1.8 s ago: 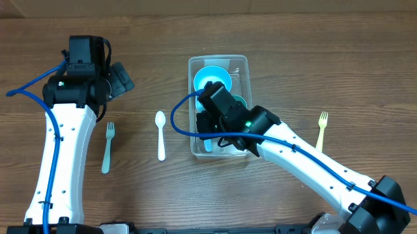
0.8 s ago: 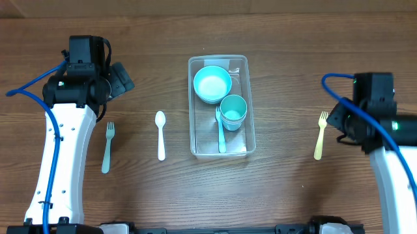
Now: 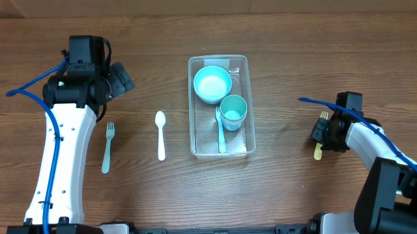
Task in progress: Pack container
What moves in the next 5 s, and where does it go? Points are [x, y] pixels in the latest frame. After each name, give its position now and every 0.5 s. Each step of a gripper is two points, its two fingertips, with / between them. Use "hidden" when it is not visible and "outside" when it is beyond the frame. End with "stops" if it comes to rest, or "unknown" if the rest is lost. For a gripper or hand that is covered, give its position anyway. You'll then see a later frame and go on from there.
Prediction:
yellow plastic fork: [321, 135] [316, 137] [282, 96] [226, 113] [209, 127] stops
robot's left gripper: [89, 96]/[122, 79] [89, 96]/[122, 79] [89, 96]/[122, 79] [89, 96]/[122, 79] [89, 96]/[122, 79] [89, 96]/[122, 79] [89, 96]/[122, 79] [89, 96]/[122, 79] [89, 96]/[122, 79] [90, 87]/[121, 68] [143, 114]/[172, 107]
robot's right gripper: [316, 136]/[325, 140] [313, 137]/[315, 138] [279, 97]/[281, 97] [204, 115]/[204, 115] [200, 123]/[211, 120] [315, 89]/[347, 99] [345, 98]/[387, 117] [347, 94]/[389, 113] [362, 92]/[400, 114] stops

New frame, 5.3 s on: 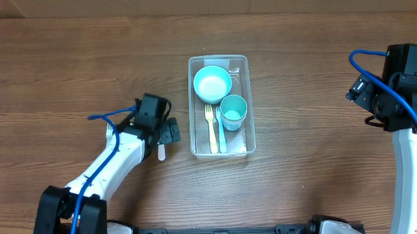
white plastic spoon: [160, 135] [161, 135] [163, 135] [164, 135] [164, 137] [166, 139] [174, 127] [195, 113] [208, 123] stops
robot's left gripper: [142, 135]/[172, 129] [144, 131]/[172, 131] [158, 127]/[166, 127] [159, 132]/[169, 131] [159, 136]/[168, 136] [169, 136]/[170, 136] [169, 116]/[170, 116] [202, 108]/[204, 108] [170, 121]/[181, 120] [71, 161]/[90, 146] [76, 169]/[95, 156]

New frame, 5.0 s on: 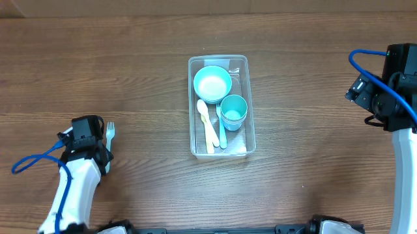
pale teal plastic fork: [108, 147] [111, 147] [117, 146] [118, 145] [118, 145] [118, 145] [118, 130] [173, 109] [203, 111] [209, 128] [209, 131]
robot's left gripper: [76, 169]/[95, 156] [82, 170]/[101, 159] [97, 163]/[116, 153] [89, 144]/[103, 134] [107, 144]/[121, 135] [116, 139]/[122, 136] [118, 133]/[120, 131] [175, 94]/[177, 93] [205, 103]/[207, 103] [158, 74]/[177, 69] [93, 90]/[125, 73]

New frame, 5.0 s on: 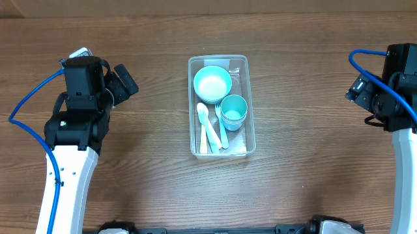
robot's left gripper: [93, 90]/[125, 73] [93, 90]/[125, 73] [93, 90]/[125, 73] [93, 91]/[126, 73] [93, 91]/[126, 73] [93, 91]/[126, 73] [93, 91]/[126, 73] [93, 91]/[126, 73] [93, 91]/[125, 73] [19, 168]/[62, 153] [80, 144]/[112, 131]
robot's right gripper: [361, 91]/[399, 113] [361, 91]/[399, 113] [361, 91]/[399, 113] [396, 68]/outside [335, 117]/[366, 121] [312, 124]/[341, 125] [297, 131]/[330, 130] stops

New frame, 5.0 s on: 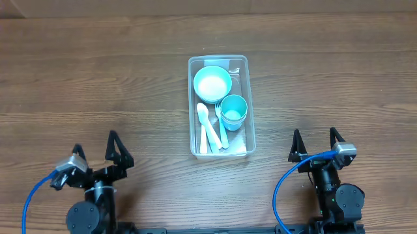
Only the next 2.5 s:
robot's left gripper: [80, 144]/[112, 131] [104, 136]/[140, 136] stops

